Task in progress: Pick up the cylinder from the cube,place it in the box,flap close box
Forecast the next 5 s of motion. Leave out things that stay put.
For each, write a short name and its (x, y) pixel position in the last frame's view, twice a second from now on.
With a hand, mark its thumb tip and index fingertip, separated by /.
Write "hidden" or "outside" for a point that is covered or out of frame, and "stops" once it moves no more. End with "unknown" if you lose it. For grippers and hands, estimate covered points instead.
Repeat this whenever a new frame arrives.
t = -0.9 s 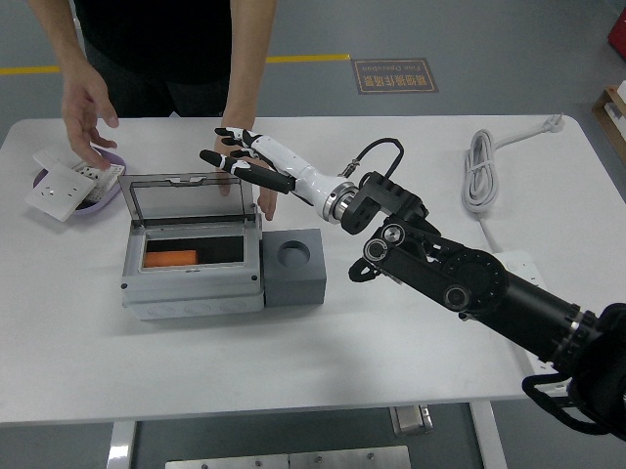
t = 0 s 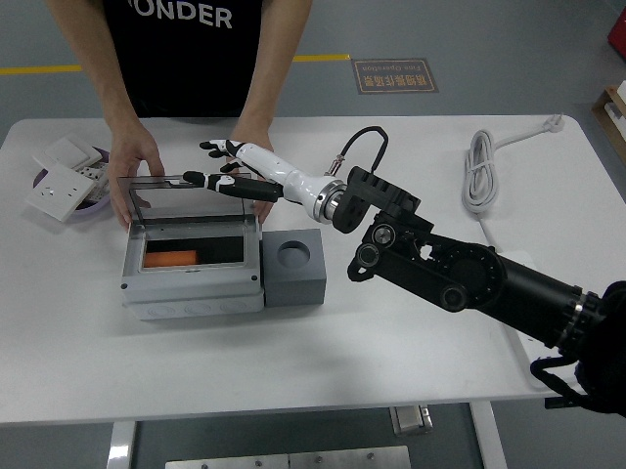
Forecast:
transparent hinged box lid: (189, 199) (193, 222) (198, 242) stops
white and black robot hand: (184, 177)/(201, 146) (166, 221)/(181, 183) (163, 245)/(175, 204) (207, 188)/(214, 156) (292, 89)/(292, 70) (343, 48)/(333, 41) (360, 48)/(351, 40) (362, 60)/(360, 43) (358, 73)/(364, 39) (371, 73)/(376, 32) (369, 76)/(367, 33)
human hand on the left: (159, 182)/(129, 228) (163, 187)/(130, 230) (149, 165)/(121, 206) (124, 126)/(107, 167) outside outside outside outside outside outside outside
human hand on the right: (230, 188)/(260, 222) (230, 193)/(262, 217) (220, 178)/(248, 195) (204, 151)/(226, 170) outside outside outside outside outside outside outside

